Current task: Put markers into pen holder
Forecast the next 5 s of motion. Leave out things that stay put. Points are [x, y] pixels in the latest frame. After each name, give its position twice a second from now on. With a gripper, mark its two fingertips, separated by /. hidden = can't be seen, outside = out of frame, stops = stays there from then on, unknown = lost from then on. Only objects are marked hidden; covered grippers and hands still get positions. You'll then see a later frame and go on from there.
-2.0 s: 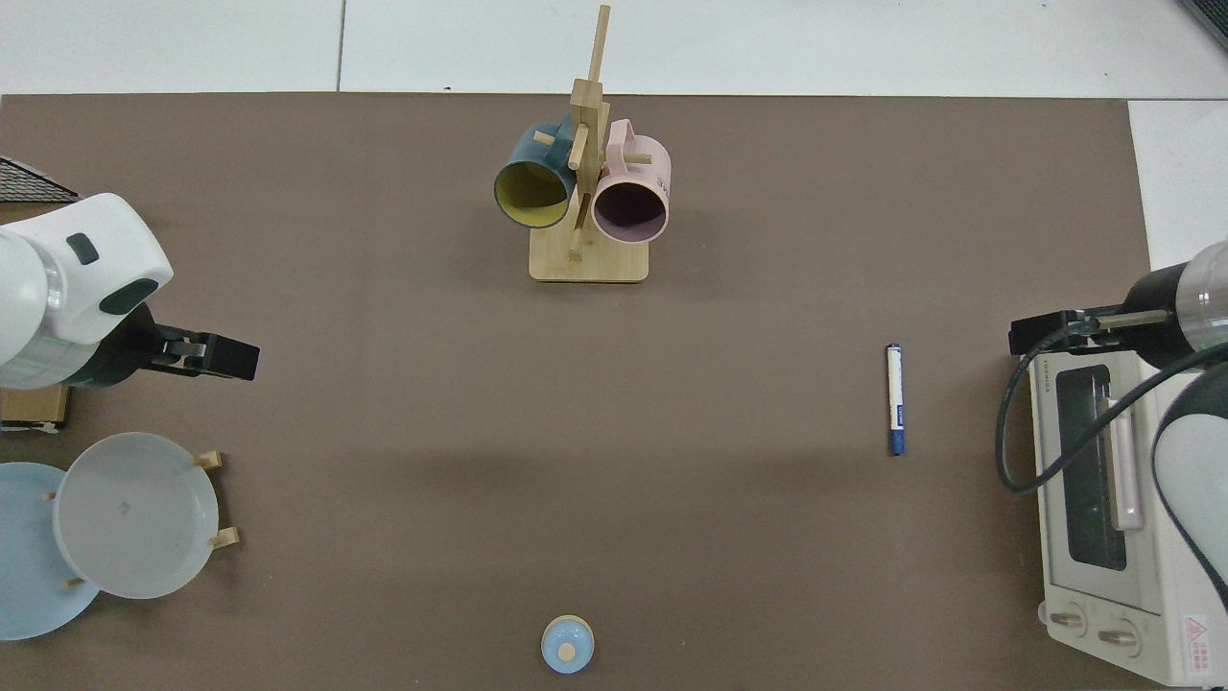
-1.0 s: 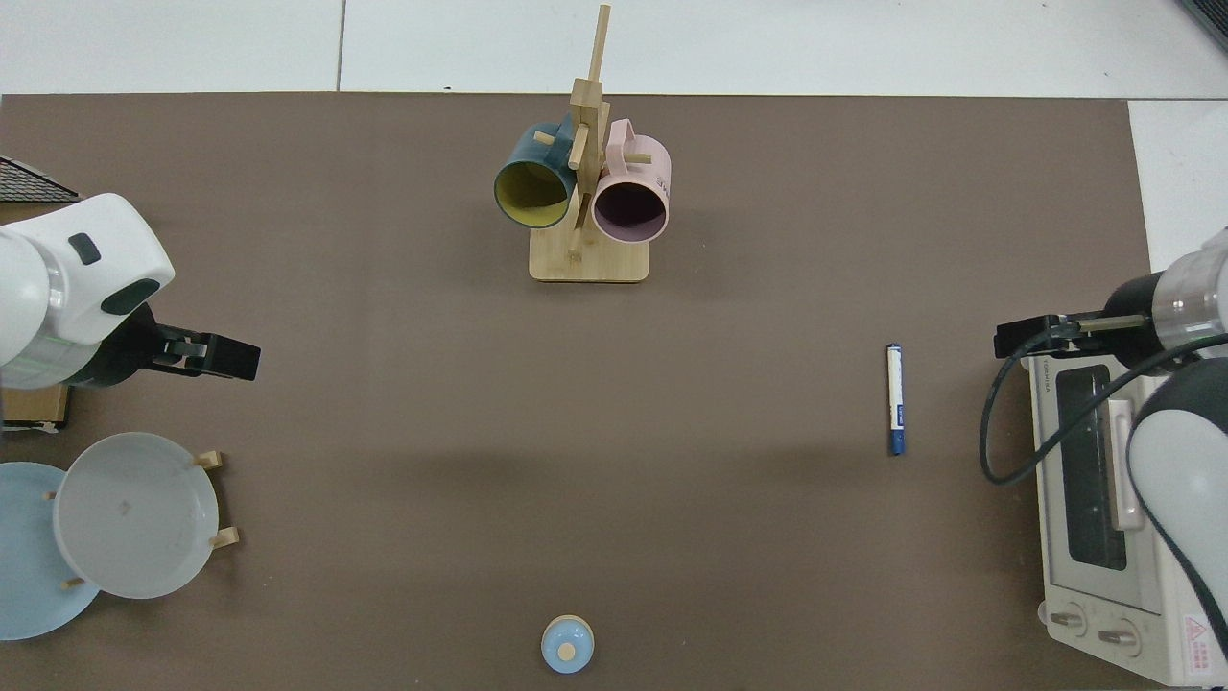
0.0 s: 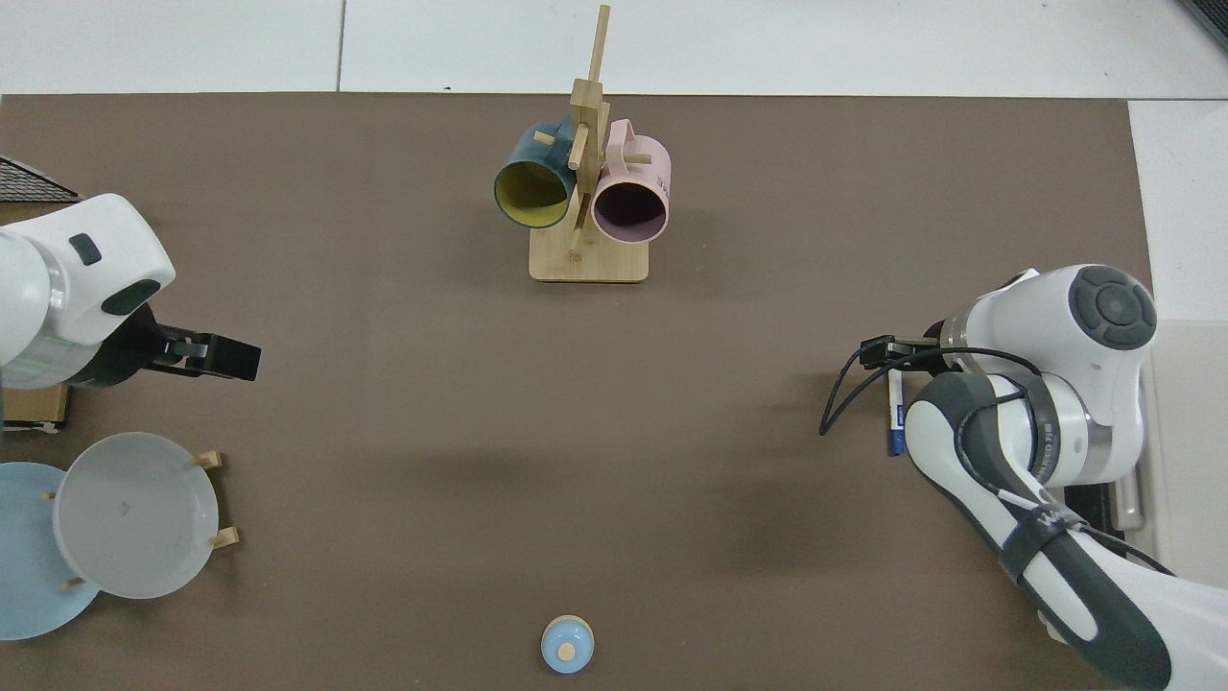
white marker with blue cap: [894, 399] [894, 399] [895, 399] [880, 395] [765, 370] [645, 368] [547, 380] [531, 382] [528, 380] [519, 374] [372, 339]
robot's left gripper: [235, 366]/[137, 354] [235, 366]/[137, 354] [236, 366]/[138, 354] [268, 375]/[174, 351] [288, 393]/[226, 325] [357, 404]/[349, 308] [431, 411]/[428, 312] [476, 409]/[474, 330] [489, 385]/[489, 366] [475, 383]/[474, 364] [319, 346]/[316, 327]
robot's right gripper: [926, 374]/[859, 364] [919, 388]/[855, 375] [900, 386]/[877, 381] [894, 386]/[883, 381] [793, 369]/[786, 356] [664, 379]/[662, 363] [564, 397]/[566, 380] [554, 395]/[556, 379] [555, 394]/[556, 377] [587, 411]/[579, 353] [840, 381]/[768, 324]

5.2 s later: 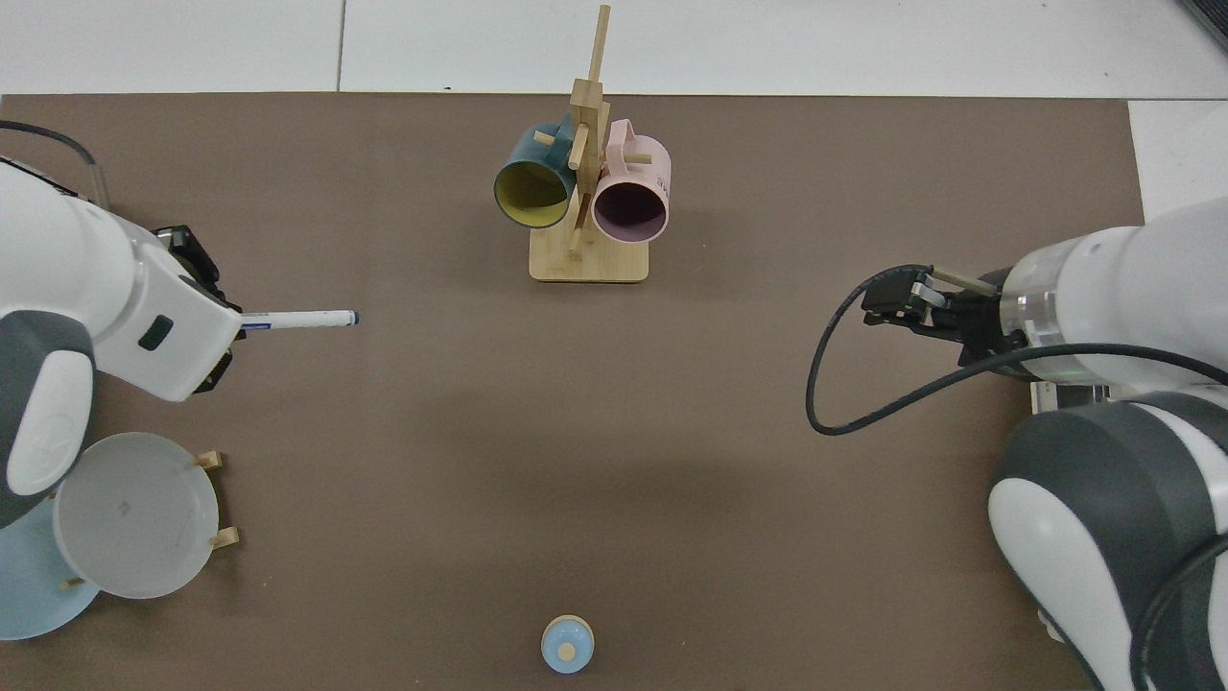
white marker with blue cap: [290, 321] [57, 322] hidden hidden hidden hidden hidden hidden hidden hidden hidden
robot's left gripper: [209, 331]/[206, 313] outside outside outside outside outside outside outside outside [117, 334]/[72, 261] [243, 335]/[166, 290]
robot's right gripper: [958, 355]/[869, 317] [1084, 346]/[980, 346] [1173, 359]/[1066, 350] [1149, 357]/[1045, 350] [1118, 365]/[1019, 358] [1105, 353]/[1008, 346] stops

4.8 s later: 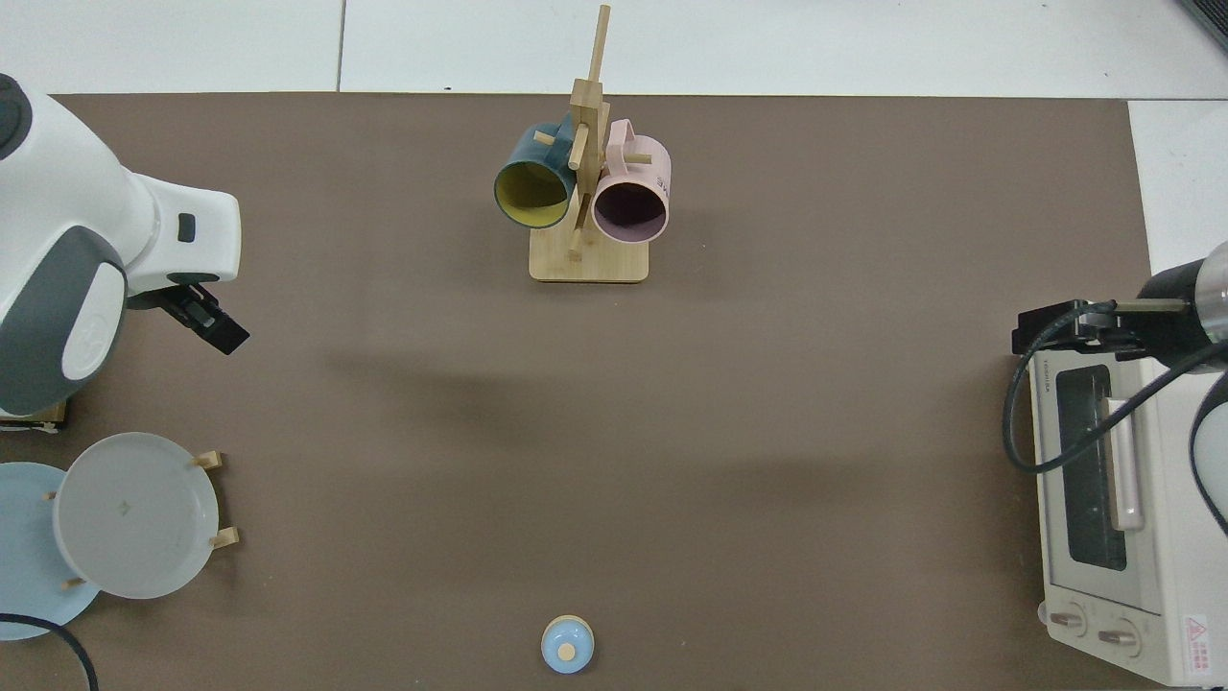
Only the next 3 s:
robot's left gripper: [210, 332]/[142, 272] [271, 335]/[184, 314] [258, 350]/[162, 336] [235, 344]/[132, 331] [181, 338]/[75, 333] [169, 341]/[65, 331] unknown

